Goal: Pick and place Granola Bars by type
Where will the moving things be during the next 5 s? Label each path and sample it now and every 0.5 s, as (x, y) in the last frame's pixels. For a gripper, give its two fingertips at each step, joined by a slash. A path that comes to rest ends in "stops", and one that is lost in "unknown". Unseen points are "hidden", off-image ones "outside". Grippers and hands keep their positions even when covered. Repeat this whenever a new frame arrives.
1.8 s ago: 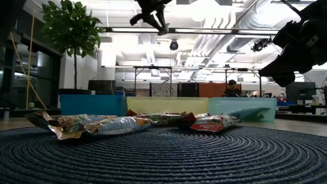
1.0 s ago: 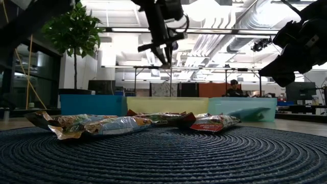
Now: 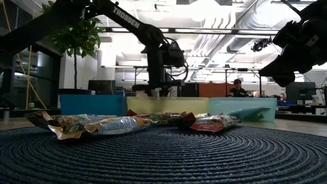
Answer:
robot's left gripper: (159, 110)/(163, 109) (160, 110)/(165, 109) (156, 110)/(168, 109) (163, 86)/(174, 84) (181, 37)/(188, 27) outside outside outside outside (85, 3)/outside (82, 16)/(99, 5)

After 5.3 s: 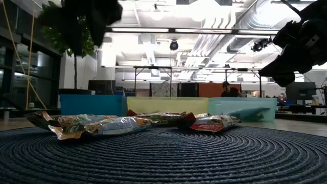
light blue granola bar: (72, 121) (72, 121) (72, 121) (76, 121) (79, 121) (80, 118) (119, 81) hidden hidden hidden hidden
light blue granola bar: (105, 127) (105, 127) (105, 127) (108, 126) (113, 126) (116, 127) stops
robot's left gripper: (80, 57)/(98, 48) (69, 108)/(90, 100) (79, 125)/(102, 116) (83, 129)/(100, 127) (85, 129)/(99, 127) (89, 125)/(98, 124) (126, 89)/(133, 86) (197, 14)/(201, 6) outside outside outside

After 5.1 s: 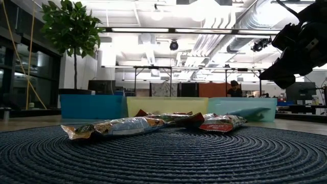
light blue granola bar: hidden hidden (171, 28) (175, 39) (180, 57) (181, 73) (181, 90) (181, 105) (183, 110) (183, 111) hidden
robot's left gripper: outside outside (169, 11)/(172, 8) (175, 35)/(178, 33) (179, 61)/(183, 60) (185, 81)/(189, 79) (181, 89)/(186, 88) (181, 104)/(186, 103) (184, 110)/(189, 109) (186, 109)/(194, 107) (192, 88)/(202, 84)

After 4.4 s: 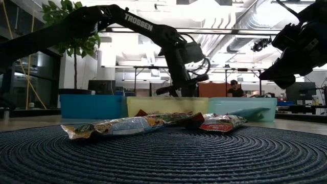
robot's left gripper: (187, 109)/(193, 107) (193, 97)/(203, 93) (186, 46)/(194, 41) (180, 4)/outside outside outside outside outside (116, 64)/(135, 55) (123, 103)/(146, 96) (126, 107)/(144, 103)

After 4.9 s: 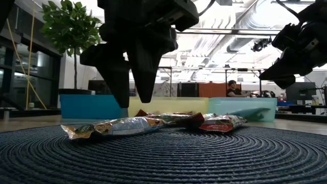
robot's left gripper: (125, 106)/(144, 102) (119, 125)/(137, 125) (118, 131)/(135, 131) (122, 131)/(130, 131) (159, 88)/(168, 84) (216, 13)/(224, 5) outside outside outside outside outside

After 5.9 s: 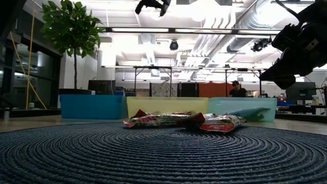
light blue granola bar: (163, 9) (161, 25) (160, 55) (160, 79) (160, 96) (160, 109) hidden hidden hidden hidden hidden
robot's left gripper: (166, 9)/(168, 6) (159, 24)/(162, 21) (161, 57)/(165, 55) (159, 82)/(164, 81) (159, 93)/(163, 93) (158, 95)/(166, 94) (160, 78)/(169, 76) (160, 42)/(168, 37) outside outside outside

